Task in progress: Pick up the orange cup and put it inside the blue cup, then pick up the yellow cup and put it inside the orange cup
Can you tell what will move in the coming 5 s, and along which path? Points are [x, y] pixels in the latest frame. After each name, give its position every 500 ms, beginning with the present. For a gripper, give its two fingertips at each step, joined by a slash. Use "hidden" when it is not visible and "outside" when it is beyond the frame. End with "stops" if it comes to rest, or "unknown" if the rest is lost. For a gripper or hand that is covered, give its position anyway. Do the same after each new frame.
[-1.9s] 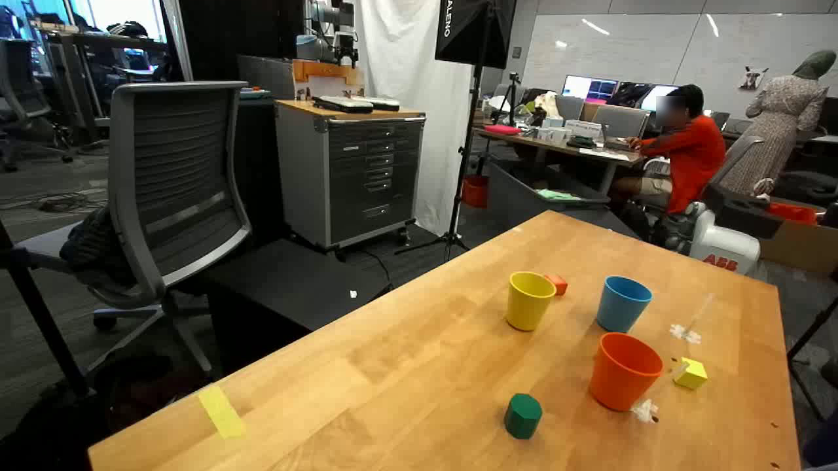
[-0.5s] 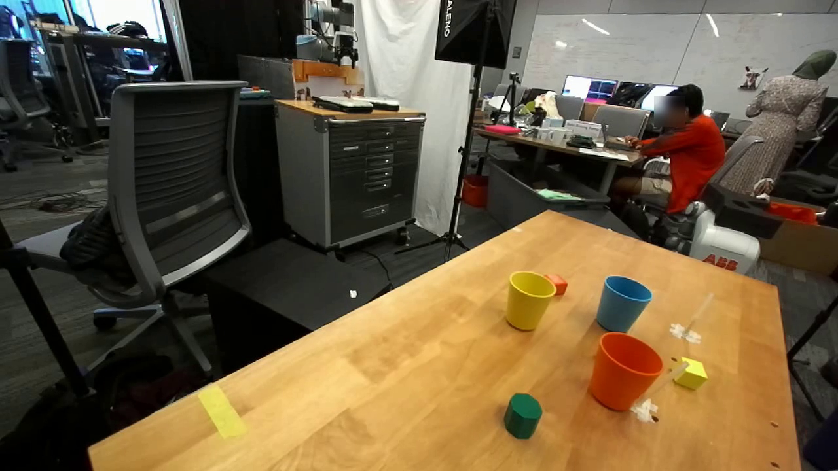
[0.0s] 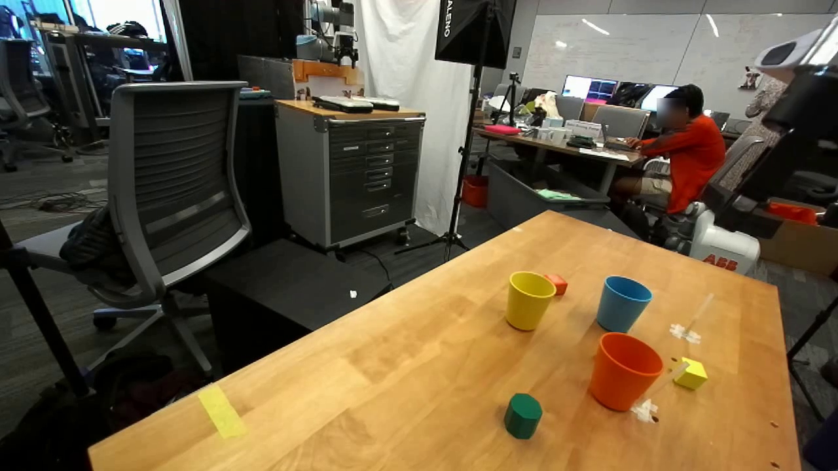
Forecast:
orange cup: [625, 370] [625, 370] [625, 370] [625, 370] [625, 370] [626, 371] [627, 372] [617, 344] [629, 279] [642, 234] [639, 239]
gripper: [723, 222]/[725, 228] [675, 271]/[670, 288] [648, 298]/[640, 319] [643, 319]/[636, 343] [637, 349]/[633, 364] [630, 367]/[629, 368] [629, 366]/[628, 367] [619, 343]/[619, 344] [629, 290]/[628, 290] [655, 232]/[654, 232] [649, 247]/[647, 247]

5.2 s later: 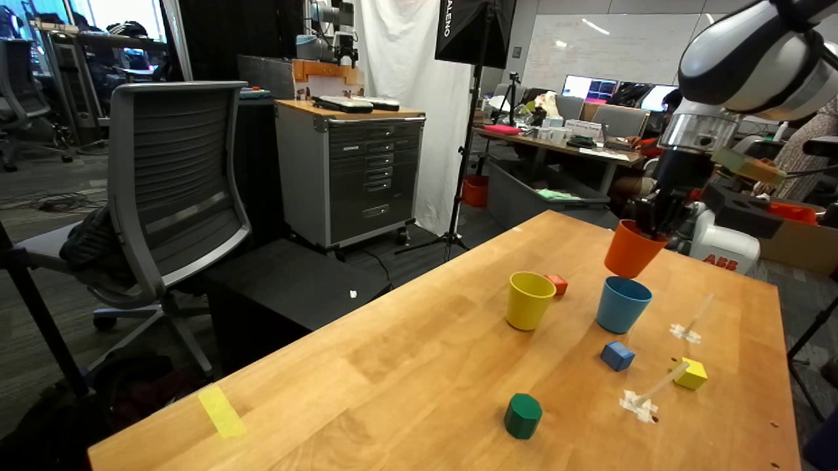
orange cup: [635, 249] [633, 258] [637, 263] [639, 269] [636, 276] [634, 285] [632, 289] [630, 295] stops
gripper: [646, 255]/[644, 255] [645, 263]/[643, 263] [649, 267]/[648, 267] [650, 272]/[649, 272] [646, 282]/[645, 283] [645, 286]/[643, 287] [648, 286]/[638, 290] [650, 284]/[632, 291] [648, 278]/[632, 287] [653, 277]/[638, 286] [661, 267]/[646, 275]

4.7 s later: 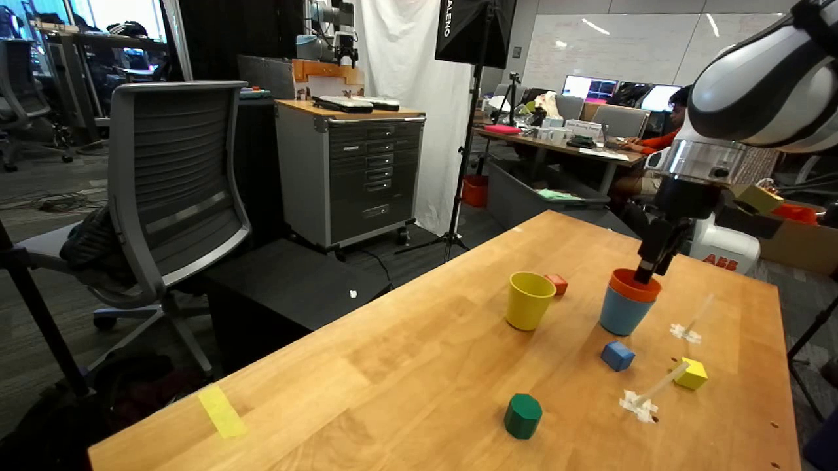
yellow cup: [529, 300] [529, 300] [529, 300] [529, 300] [529, 300] [530, 301] [530, 303] [531, 302] [552, 278] [596, 230] [635, 221]
gripper: [657, 274]/[642, 283] [655, 262]/[641, 268] [609, 258]/[594, 261] [586, 266]/[565, 271] [574, 277]/[549, 282] [556, 287]/[537, 291] [542, 298]/[538, 299] [542, 299]/[540, 300] [561, 275]/[559, 275] [607, 221]/[606, 221] [649, 216]/[648, 216]

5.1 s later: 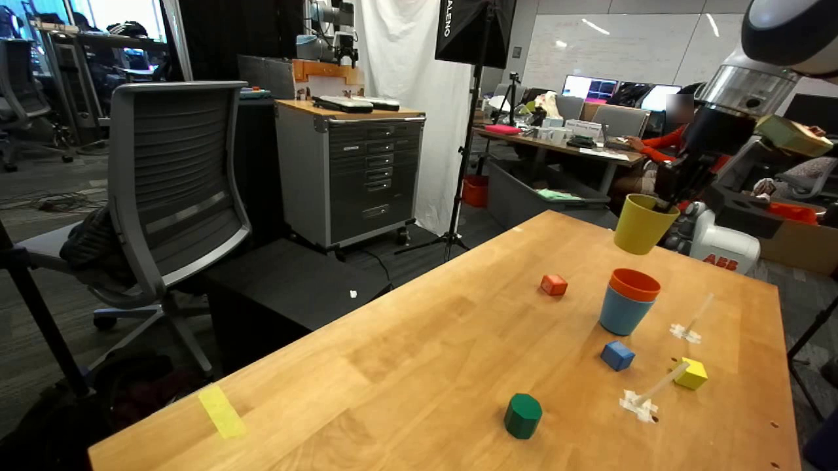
yellow cup: [644, 224] [658, 242] [666, 253] [669, 263] [669, 263] [653, 252] [653, 249] [646, 257] [634, 281] stops
gripper: [658, 221]/[656, 221] [671, 239]/[670, 239] [679, 249]/[677, 249] [681, 258]/[680, 259] [682, 259]/[680, 259] [665, 250]/[664, 250] [666, 247]/[664, 247] [660, 254]/[658, 254] [650, 267]/[644, 267] [654, 261]/[636, 262] [664, 247]/[656, 252]

